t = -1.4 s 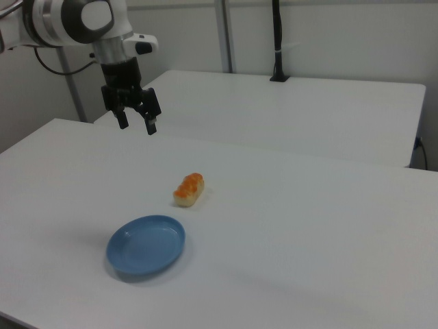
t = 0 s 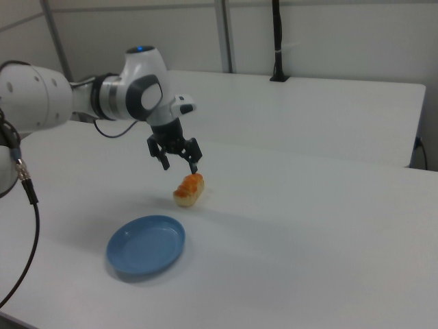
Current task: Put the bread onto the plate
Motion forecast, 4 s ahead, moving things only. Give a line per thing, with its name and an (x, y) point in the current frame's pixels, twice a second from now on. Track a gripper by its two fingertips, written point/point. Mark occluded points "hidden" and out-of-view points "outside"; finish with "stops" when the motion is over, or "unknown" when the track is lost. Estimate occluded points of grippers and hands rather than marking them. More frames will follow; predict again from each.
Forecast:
golden bread roll: (189, 190) (188, 190) (184, 190) (169, 188) (159, 211) (154, 239) (155, 241) stops
gripper: (194, 172)/(168, 169) (201, 187)/(176, 184) (194, 194)/(181, 191) (185, 185)/(172, 183) (160, 218)/(146, 216) (166, 234)/(142, 229) (169, 218)/(143, 214) (156, 157)/(130, 155) (150, 135)/(124, 133)

